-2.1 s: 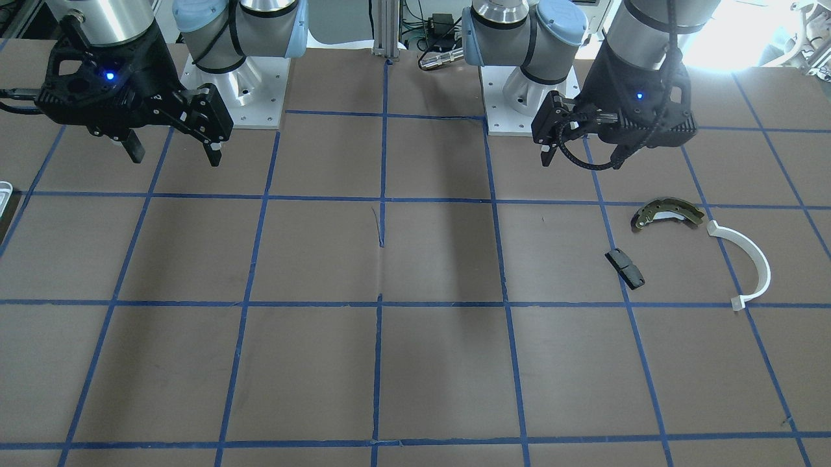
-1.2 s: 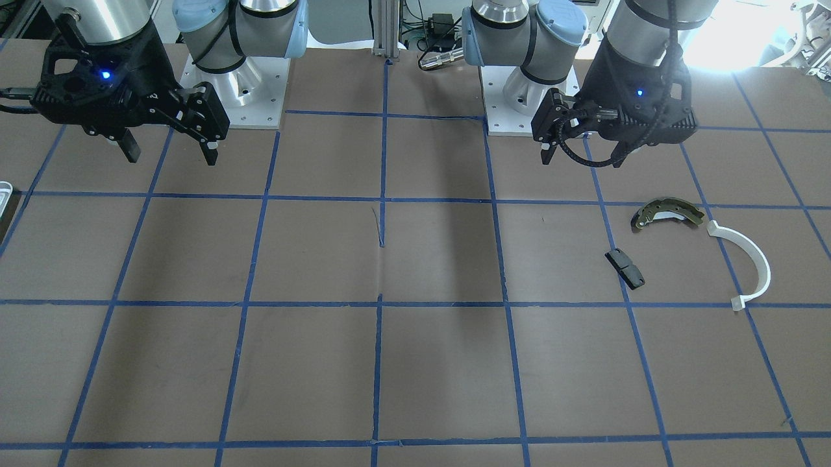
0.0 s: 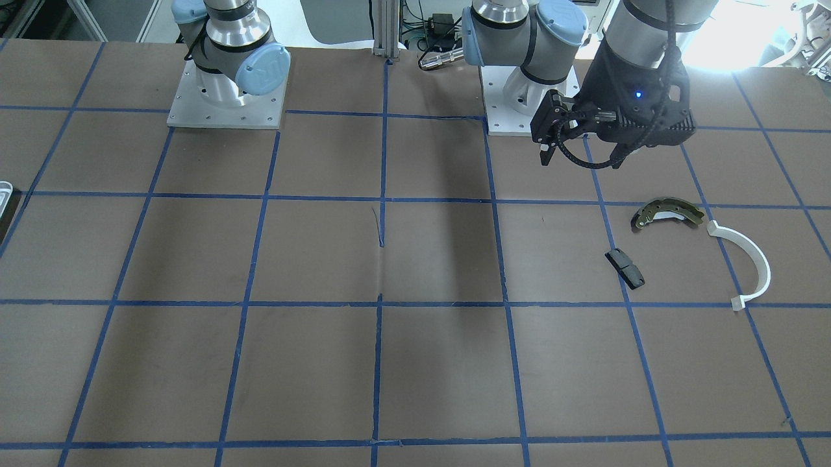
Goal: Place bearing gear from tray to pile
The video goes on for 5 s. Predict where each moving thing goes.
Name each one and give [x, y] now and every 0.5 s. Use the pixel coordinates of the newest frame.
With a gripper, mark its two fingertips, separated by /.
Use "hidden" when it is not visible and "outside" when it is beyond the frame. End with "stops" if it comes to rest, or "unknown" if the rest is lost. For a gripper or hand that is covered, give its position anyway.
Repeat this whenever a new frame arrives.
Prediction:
robot's right gripper: outside outside outside outside outside outside outside outside outside outside [106, 215]/[98, 220]

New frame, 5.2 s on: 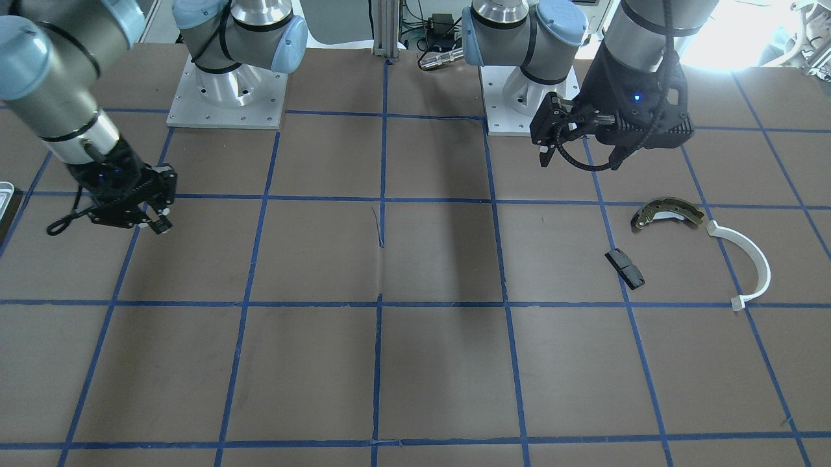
small black bearing gear: [161, 228] hidden hidden hidden hidden [396, 305] hidden hidden hidden hidden hidden
robot's left gripper: [607, 166]/[544, 164] [607, 167]/[544, 165] [607, 167]/[544, 165] [607, 166]/[544, 164] [588, 176]/[528, 172] [496, 236]/[440, 235] [437, 286]/[387, 286] [418, 297]/[372, 302] [415, 299]/[376, 303] [404, 305]/[388, 307] [430, 303]/[423, 304]
robot's right gripper: [170, 226]/[162, 230] [317, 269]/[309, 272] [399, 299]/[392, 301] [377, 288]/[341, 298] [203, 240]/[140, 264] [32, 208]/outside outside outside outside outside outside

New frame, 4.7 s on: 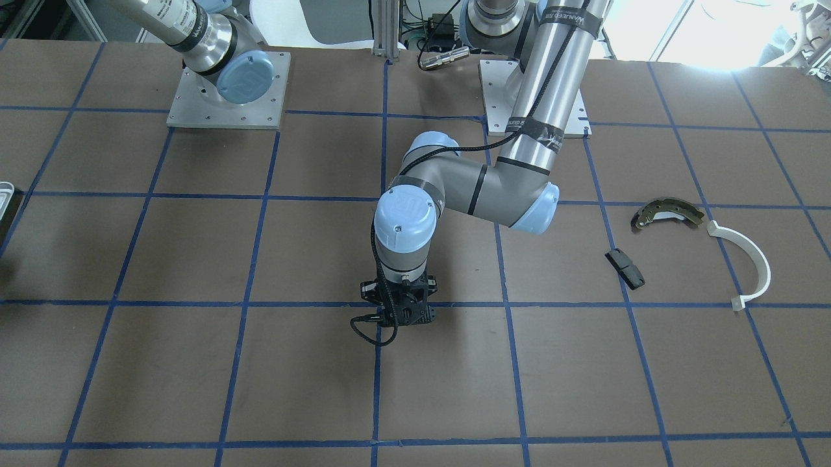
robot's left gripper: [401, 306]/[394, 307] [464, 300]/[457, 301] [605, 287]/[597, 286] [685, 276]/[678, 275] [702, 270]/[695, 270] [708, 274]/[686, 272] [696, 278]/[652, 274] [637, 280]/[591, 277] [509, 279]/[462, 279] [429, 276]/[383, 278] [413, 281]/[370, 285]
robot's right gripper: outside outside [102, 219]/[88, 223] [260, 251]/[247, 252] [350, 276]/[338, 277] [386, 284]/[374, 286] [382, 281]/[348, 285] [322, 228]/[262, 228] [257, 179]/[188, 177] [238, 176]/[168, 173] [237, 182]/[168, 179]

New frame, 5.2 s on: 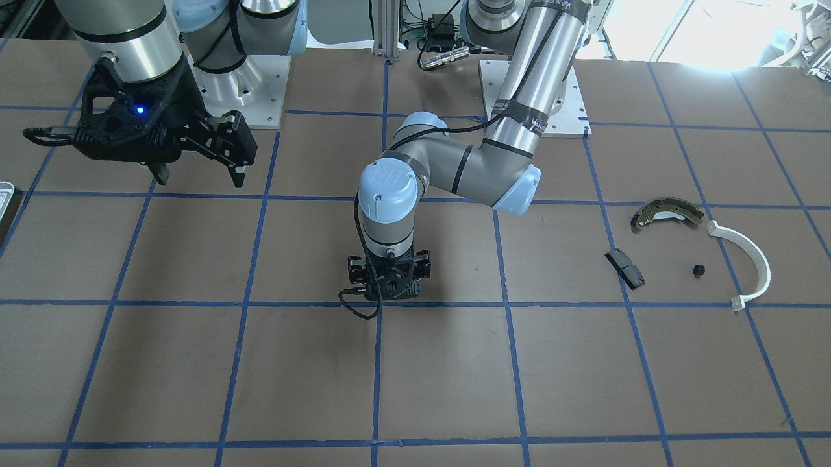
robot's left gripper: [411, 284]/[370, 287] [397, 288]/[379, 289] [399, 288]/[387, 288] [516, 297]/[503, 296] [638, 284]/[625, 282] [697, 275]/[685, 274] [695, 276]/[684, 274] [695, 276]/[677, 274] [704, 277]/[657, 271] [655, 254]/[601, 247] [599, 200]/[537, 198]

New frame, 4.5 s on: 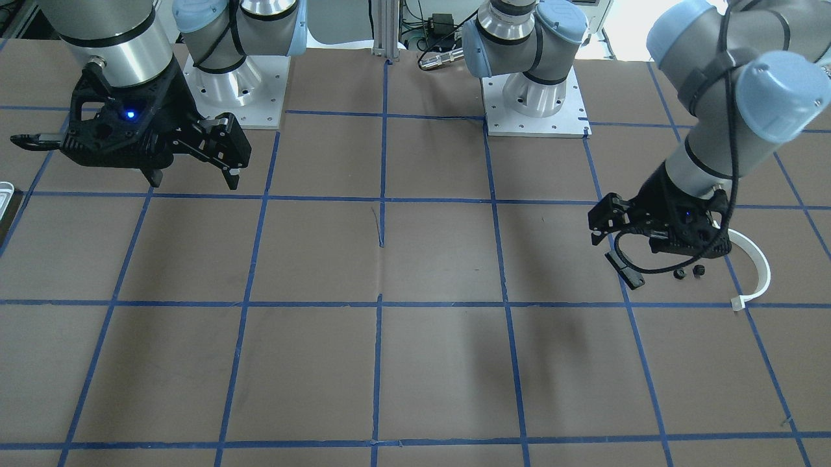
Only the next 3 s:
robot's left gripper: [651, 251]/[598, 244] [597, 197]/[534, 195] [586, 178]/[520, 176] [594, 173]/[528, 171] [615, 160]/[547, 161] [623, 163]/[557, 166] [605, 163]/[542, 164]
robot's right gripper: [232, 183]/[161, 180] [233, 185]/[162, 182] [232, 199]/[160, 196] [232, 208]/[160, 206] stops

